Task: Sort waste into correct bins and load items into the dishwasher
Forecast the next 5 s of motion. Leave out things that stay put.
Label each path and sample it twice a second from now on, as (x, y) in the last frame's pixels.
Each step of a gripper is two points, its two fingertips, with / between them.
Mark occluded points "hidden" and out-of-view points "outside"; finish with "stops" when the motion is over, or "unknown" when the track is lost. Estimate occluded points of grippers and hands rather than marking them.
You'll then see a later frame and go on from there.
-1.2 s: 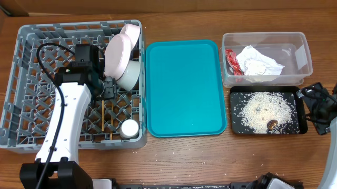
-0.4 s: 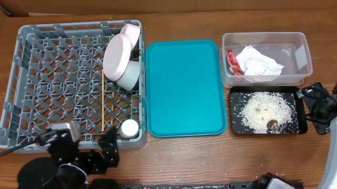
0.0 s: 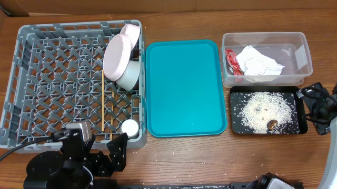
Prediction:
robot's left gripper: (95, 135)/(125, 134) (91, 108)/(124, 114) (92, 105)/(125, 112) (94, 107)/(124, 111) stops
robot's right gripper: (303, 95)/(318, 121) (303, 95)/(318, 121) (303, 95)/(318, 121) (303, 95)/(318, 121) (303, 95)/(318, 121) (303, 95)/(318, 121) (303, 95)/(319, 121) (275, 77)/(300, 93) (243, 103)/(268, 103) (239, 107)/(263, 105) (239, 108)/(263, 106)

